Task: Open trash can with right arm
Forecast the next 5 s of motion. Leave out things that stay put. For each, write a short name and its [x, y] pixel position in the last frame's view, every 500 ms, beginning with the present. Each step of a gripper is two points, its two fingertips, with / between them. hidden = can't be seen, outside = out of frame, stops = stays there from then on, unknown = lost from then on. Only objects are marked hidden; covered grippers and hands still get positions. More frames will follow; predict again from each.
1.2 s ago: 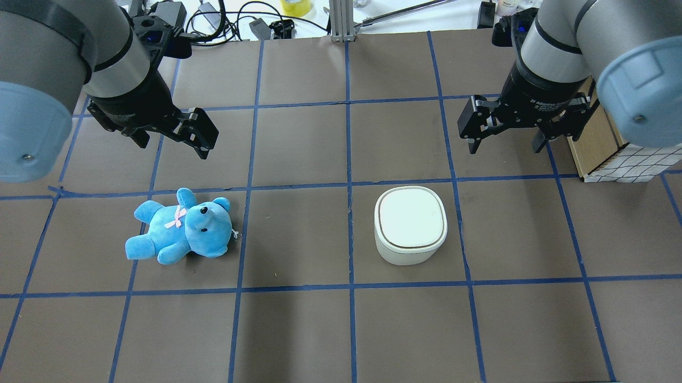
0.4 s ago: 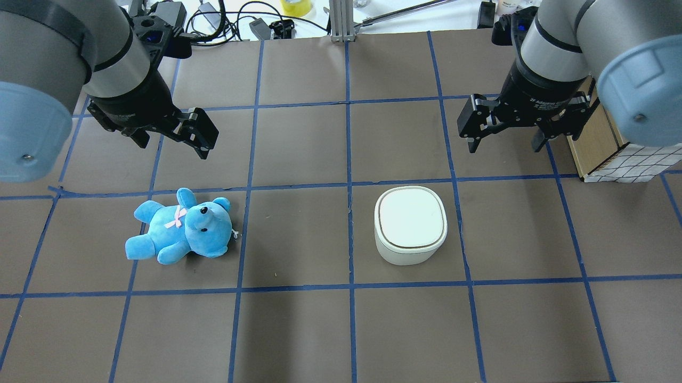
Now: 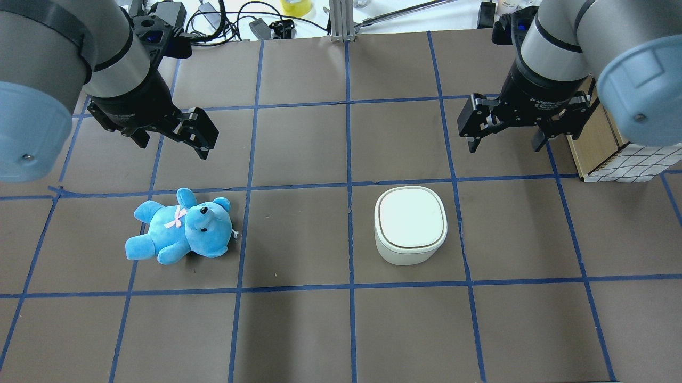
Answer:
robot's right gripper: [474, 148]/[533, 148] [474, 148]/[534, 150] [473, 149]/[533, 152] [476, 152]/[522, 154] [494, 163]/[494, 163] [480, 184]/[480, 184] [458, 197]/[459, 197] [444, 202]/[444, 202] [441, 207]/[441, 207] stops

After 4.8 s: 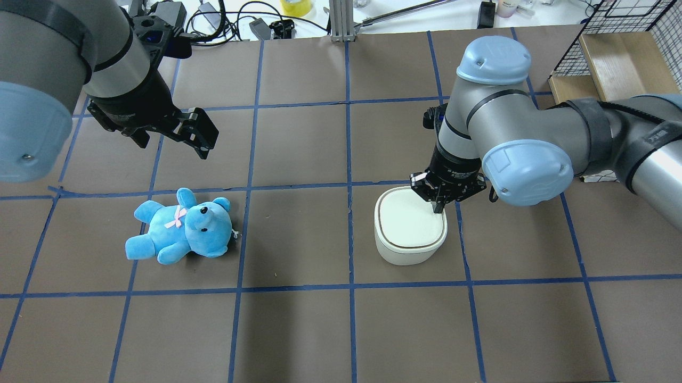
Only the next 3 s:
robot's right gripper: [438, 210]/[438, 210] [437, 211]/[438, 211] [437, 212]/[438, 212] [438, 205]/[438, 205] [443, 180]/[444, 180] [443, 144]/[490, 144] [475, 137]/[533, 140]

